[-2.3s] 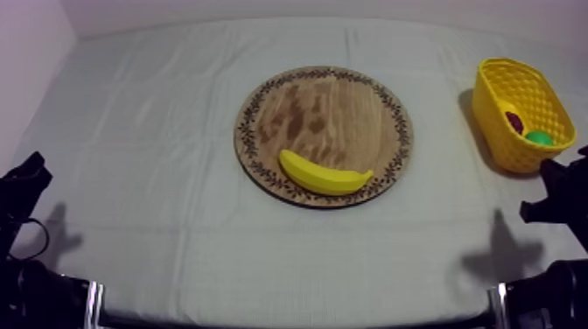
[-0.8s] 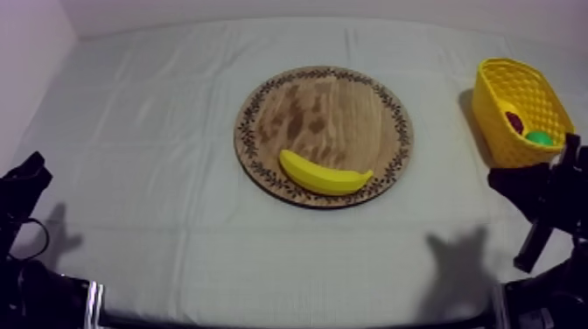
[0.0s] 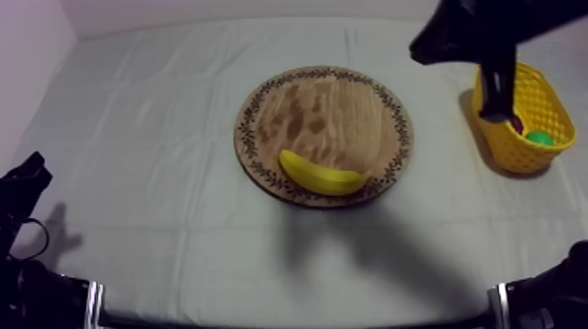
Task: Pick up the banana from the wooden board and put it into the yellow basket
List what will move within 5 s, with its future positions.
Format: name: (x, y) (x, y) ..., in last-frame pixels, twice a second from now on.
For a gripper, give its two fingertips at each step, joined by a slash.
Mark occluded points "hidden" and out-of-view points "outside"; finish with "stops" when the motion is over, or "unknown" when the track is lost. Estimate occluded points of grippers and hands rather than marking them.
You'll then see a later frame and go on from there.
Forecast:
yellow banana: (324, 177) (324, 177) (324, 177) (324, 177) (324, 177) (324, 177) (327, 161) (331, 135) (336, 108) (342, 49) (400, 23)
robot's right gripper: (417, 45)/(417, 44) (341, 30)/(342, 26) (322, 65)/(344, 11) (324, 126)/(347, 60) (332, 168)/(352, 112) (323, 198)/(343, 144) (315, 197)/(329, 159) (319, 181)/(327, 159) (329, 132)/(338, 108) (340, 66)/(350, 39) (387, 35)/(399, 13)

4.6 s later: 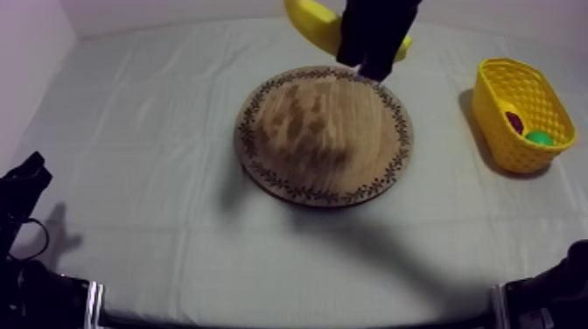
yellow banana: (343, 34) (414, 20) (505, 36) (560, 53) (546, 87) (527, 113) stops
robot's right gripper: (343, 53)/(353, 26) (405, 33)/(417, 12) (493, 38)/(509, 27) (547, 50)/(564, 45) (532, 81)/(549, 77) (507, 113)/(539, 108) (505, 104)/(546, 98) (522, 89)/(549, 83) (546, 98)/(556, 95) (557, 124)/(558, 124) (544, 153)/(544, 153)

